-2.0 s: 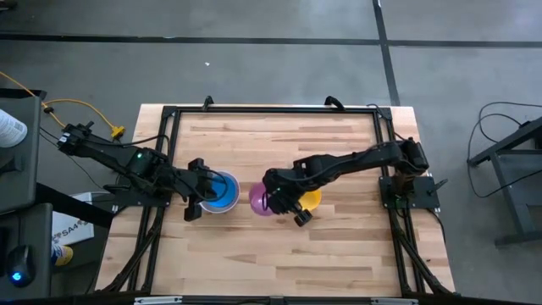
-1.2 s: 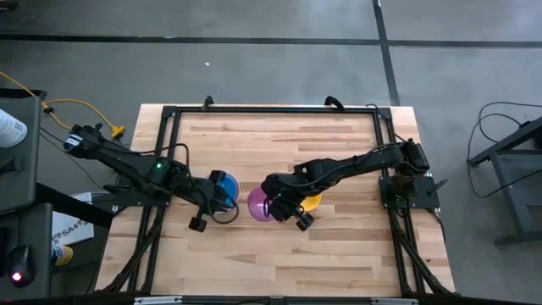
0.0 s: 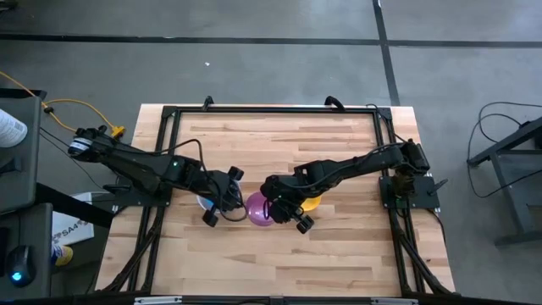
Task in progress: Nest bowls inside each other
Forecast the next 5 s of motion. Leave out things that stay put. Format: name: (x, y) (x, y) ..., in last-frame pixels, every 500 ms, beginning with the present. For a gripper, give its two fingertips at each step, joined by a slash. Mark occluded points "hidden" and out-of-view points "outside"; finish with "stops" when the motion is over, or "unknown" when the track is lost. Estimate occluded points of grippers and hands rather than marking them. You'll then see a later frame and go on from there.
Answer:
translucent purple bowl: (263, 208) (263, 208) (263, 209) (262, 212) (261, 214) (260, 216) (259, 215) (257, 215) (256, 215) stops
robot's left gripper: (244, 204)/(243, 206) (247, 203)/(243, 209) (246, 210)/(241, 217) (248, 213)/(242, 218) (249, 214)/(243, 219) (247, 216)/(245, 218) (245, 220)/(245, 220) (245, 220)/(245, 220) (243, 222)/(243, 222) stops
robot's right gripper: (276, 220)/(276, 220) (276, 220)/(276, 220) (277, 220)/(277, 220) (277, 226)/(277, 226) (274, 226)/(274, 226) (274, 226)/(274, 226) (272, 228)/(271, 227) (271, 227)/(267, 224) (266, 229)/(261, 223) stops

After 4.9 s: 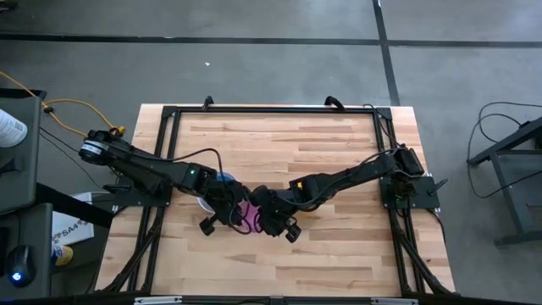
translucent purple bowl: (252, 215) (252, 215) (252, 214) (249, 212) (246, 210) (240, 205) (232, 197) (224, 189) (221, 189) (220, 191) (219, 193)
robot's left gripper: (241, 226)/(241, 226) (241, 226)/(241, 226) (241, 223)/(241, 223) (238, 223)/(238, 223) (236, 222)/(236, 222) (233, 213)/(233, 213) (225, 206)/(225, 206) (220, 202)/(220, 202) (217, 203)/(217, 203) (221, 204)/(221, 208) (224, 204)/(224, 210)
robot's right gripper: (264, 228)/(258, 223) (268, 225)/(262, 220) (267, 226)/(262, 221) (268, 232)/(263, 226) (268, 235)/(263, 229) (275, 240)/(270, 233) stops

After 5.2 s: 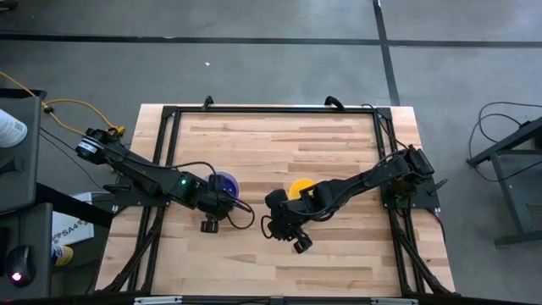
robot's right gripper: (276, 234)/(272, 227) (284, 211)/(283, 205) (293, 208)/(294, 203) (301, 211)/(301, 206) (304, 213)/(305, 208) (302, 214)/(303, 209) stops

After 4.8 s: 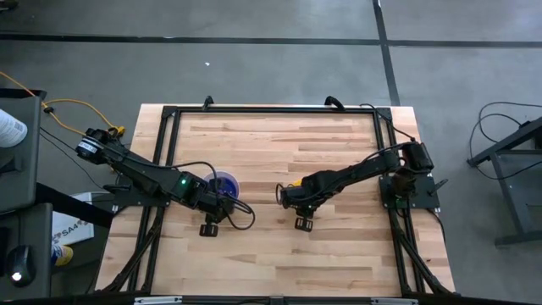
yellow bowl: (304, 195) (304, 195) (304, 195) (304, 195) (304, 195) (297, 194) (284, 197) (283, 214) (274, 227) (273, 220) (273, 215)
robot's left gripper: (227, 211)/(226, 217) (227, 212)/(226, 218) (227, 212)/(226, 217) (227, 212)/(226, 217) (227, 212)/(226, 217) (229, 213)/(228, 219) (219, 217)/(218, 223) (221, 221)/(219, 226) (234, 230)/(231, 235) (239, 230)/(236, 235) (244, 219)/(241, 225)
robot's right gripper: (301, 213)/(302, 210) (299, 212)/(300, 210) (301, 213)/(301, 210) (301, 212)/(301, 211) (301, 212)/(301, 211) (297, 212)/(297, 212) (289, 212)/(289, 212) (295, 228)/(295, 228) (287, 239)/(287, 239) (286, 237)/(286, 237) (282, 233)/(282, 233)

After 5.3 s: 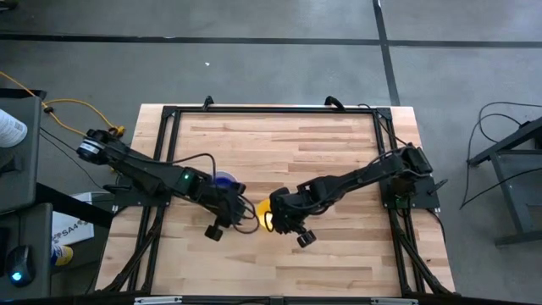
yellow bowl: (273, 214) (270, 214) (268, 215) (266, 216) (266, 217) stops
robot's left gripper: (245, 219)/(242, 224) (246, 224)/(243, 229) (251, 224)/(247, 229) (254, 222)/(250, 227) (255, 223)/(251, 228) (252, 226)/(252, 227) stops
robot's right gripper: (282, 229)/(282, 229) (281, 227)/(281, 227) (280, 230)/(280, 230) (277, 231)/(277, 231) (276, 232)/(276, 232) (276, 232)/(276, 232) (274, 234)/(274, 234) (274, 236)/(271, 231) stops

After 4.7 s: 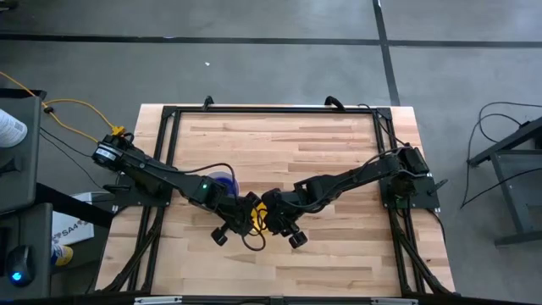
yellow bowl: (262, 218) (262, 218) (261, 217) (261, 216) (261, 216) (260, 217) (261, 213) (258, 213) (252, 202) (237, 194) (222, 190)
robot's left gripper: (252, 228)/(252, 228) (250, 229)/(250, 229) (250, 229)/(250, 229) (250, 228)/(250, 228) (252, 228)/(252, 228) (253, 230)/(253, 230) (251, 228)/(251, 228) (249, 229)/(249, 229) (244, 217)/(244, 217) (230, 209)/(230, 209) (219, 207)/(219, 207)
robot's right gripper: (273, 235)/(270, 229) (274, 236)/(271, 230) (276, 236)/(272, 230) (277, 230)/(274, 224) (274, 235)/(271, 229) (273, 241)/(269, 236) (277, 256)/(273, 251) (281, 250)/(278, 245) (286, 245)/(283, 239) (296, 238)/(294, 233) (298, 238)/(296, 233)

